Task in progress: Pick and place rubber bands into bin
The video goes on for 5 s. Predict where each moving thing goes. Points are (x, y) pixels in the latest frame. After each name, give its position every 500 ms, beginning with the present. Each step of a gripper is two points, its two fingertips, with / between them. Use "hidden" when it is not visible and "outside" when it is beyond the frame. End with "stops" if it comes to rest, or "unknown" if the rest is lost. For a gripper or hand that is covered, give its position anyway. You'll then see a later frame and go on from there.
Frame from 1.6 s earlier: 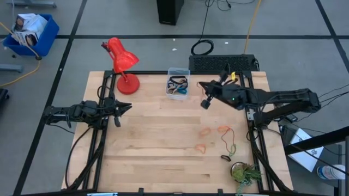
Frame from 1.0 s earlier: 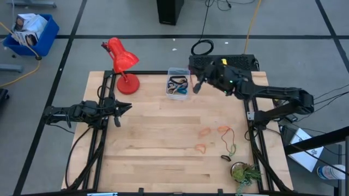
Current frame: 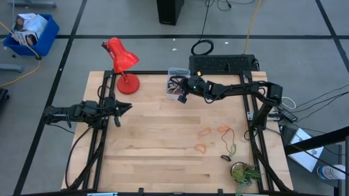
orange rubber band: (205, 132) (205, 132) (205, 132) (205, 132) (205, 132) (205, 132) hidden (205, 132) (203, 130) (191, 117) (187, 100)
robot's right gripper: (178, 84)/(178, 84) (179, 87)/(179, 87) (178, 88)/(179, 86) (177, 86)/(179, 82) (187, 93)/(188, 89) (202, 117)/(202, 113) (203, 130)/(203, 128) (207, 131)/(207, 130) (204, 130)/(204, 130) (188, 112)/(188, 112) (192, 94)/(192, 94)

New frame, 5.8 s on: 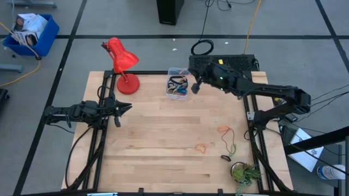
orange rubber band: (184, 72) (175, 89) (176, 91) stops
robot's right gripper: (189, 69)/(189, 69) (180, 84)/(180, 84) (180, 90)/(180, 90) (179, 89)/(179, 88) (178, 88)/(179, 85) (185, 84)/(186, 79) (211, 106)/(212, 102) (220, 119)/(220, 114) (224, 128)/(224, 124) (223, 128)/(224, 125) (223, 127)/(223, 127)

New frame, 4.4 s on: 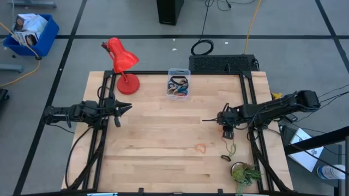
orange rubber band: (223, 129) (223, 129) (219, 128) (203, 114) (203, 97) (198, 86) (187, 86) (178, 88) stops
robot's right gripper: (223, 129)/(224, 125) (223, 127)/(223, 127) (220, 127)/(220, 127) (201, 111)/(201, 111) (204, 96)/(204, 96) (198, 74)/(198, 74) (183, 67)/(183, 67) (179, 82)/(179, 82) (180, 87)/(180, 87) (179, 87)/(180, 86) (176, 88)/(178, 85)

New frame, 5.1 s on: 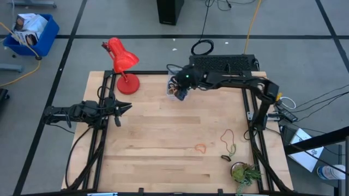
robot's right gripper: (174, 87)/(175, 83) (182, 90)/(182, 85) (196, 123)/(195, 119) (202, 140)/(202, 137) (203, 141)/(203, 139) (204, 141)/(204, 139) (205, 135)/(205, 133) (203, 143)/(203, 140) (201, 145)/(202, 139) stops

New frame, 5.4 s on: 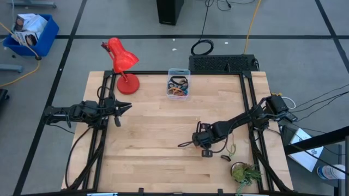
orange rubber band: (201, 148) hidden (195, 138) (196, 115) (197, 91) (195, 73) (184, 80) (179, 85) (178, 89) stops
robot's right gripper: (203, 146)/(203, 145) (204, 148)/(204, 148) (194, 134)/(194, 134) (201, 106)/(201, 106) (214, 76)/(214, 76) (197, 66)/(197, 66) (183, 70)/(183, 70) (180, 83)/(181, 83) (180, 84)/(181, 84) (181, 87)/(182, 84) (200, 102)/(201, 98)

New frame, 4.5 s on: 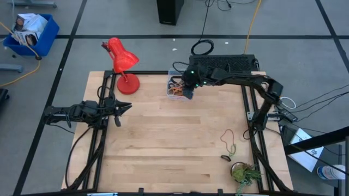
robot's right gripper: (181, 87)/(182, 84) (200, 102)/(201, 98) (209, 110)/(208, 106) (224, 131)/(223, 128) (227, 136)/(227, 133) (228, 136)/(228, 134) (223, 138)/(221, 135) (222, 136)/(221, 134) (223, 136)/(221, 135) (224, 138)/(222, 137) (225, 138)/(225, 138)

